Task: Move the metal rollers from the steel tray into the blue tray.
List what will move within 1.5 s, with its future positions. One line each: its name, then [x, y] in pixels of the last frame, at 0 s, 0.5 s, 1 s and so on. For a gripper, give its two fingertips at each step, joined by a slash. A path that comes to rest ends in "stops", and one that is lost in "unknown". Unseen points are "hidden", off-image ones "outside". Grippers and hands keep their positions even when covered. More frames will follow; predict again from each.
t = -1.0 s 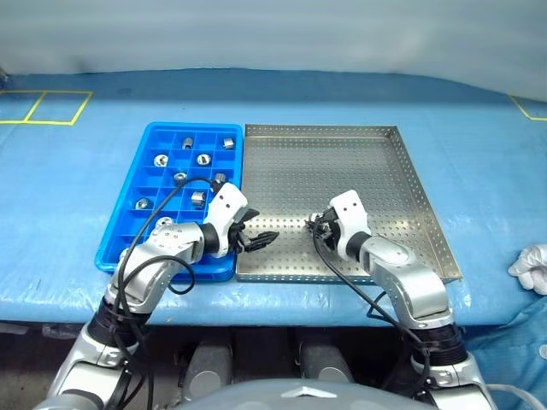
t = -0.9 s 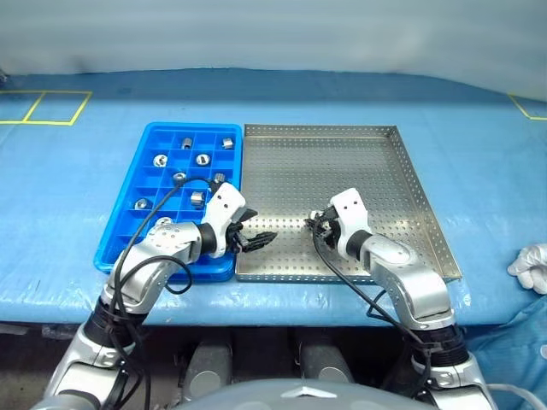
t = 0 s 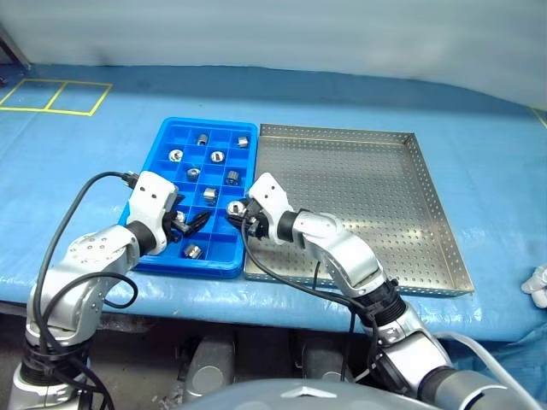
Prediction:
metal roller: [236, 209] [232, 222] [228, 222] [223, 222]
left gripper: [211, 212]/[185, 196] [233, 213]/[207, 195] [253, 206]/[227, 186] [264, 198]/[235, 178]
right gripper: [227, 217]/[243, 201] [243, 198]/[263, 176] [284, 190]/[311, 171] [306, 193]/[337, 174]

